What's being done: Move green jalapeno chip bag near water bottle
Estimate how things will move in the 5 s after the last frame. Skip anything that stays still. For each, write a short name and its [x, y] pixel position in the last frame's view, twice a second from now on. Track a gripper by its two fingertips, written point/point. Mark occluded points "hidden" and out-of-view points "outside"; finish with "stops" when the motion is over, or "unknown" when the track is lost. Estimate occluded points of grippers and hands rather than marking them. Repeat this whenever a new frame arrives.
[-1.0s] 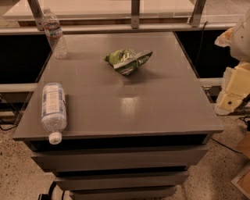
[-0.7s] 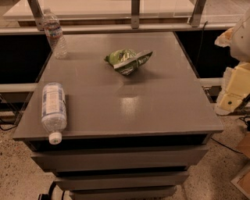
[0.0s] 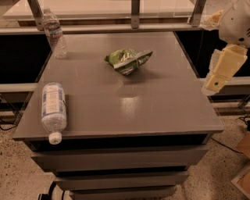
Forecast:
green jalapeno chip bag: [128, 61] [128, 61] [128, 61] [128, 61] [128, 61] [128, 61] [128, 61] [128, 61] [128, 61] [131, 56] [133, 51]
robot gripper: [208, 93]/[201, 26] [188, 75]/[187, 14] [170, 64]/[172, 8] [160, 62]/[163, 9] [152, 66]/[153, 16] [144, 71]/[142, 24] [136, 75]/[131, 32] [129, 75]/[123, 41] [123, 66]/[120, 52] [124, 56]/[122, 47] [123, 46]/[121, 40]

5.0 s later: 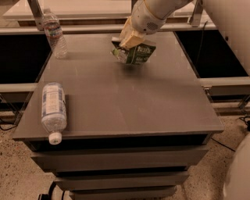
green jalapeno chip bag: [133, 51] [127, 39] [117, 27] [104, 25] [99, 24] [99, 22] [96, 23] [91, 28] [87, 31] [86, 34] [85, 37]
robot gripper: [123, 46]/[121, 40] [116, 33]/[115, 27] [106, 20]/[105, 14] [93, 18]/[92, 12] [87, 17]/[86, 11] [88, 16]/[86, 10] [86, 18]/[84, 12] [81, 23]/[79, 16] [78, 27]/[75, 21] [77, 30]/[74, 24] [75, 34]/[73, 27]

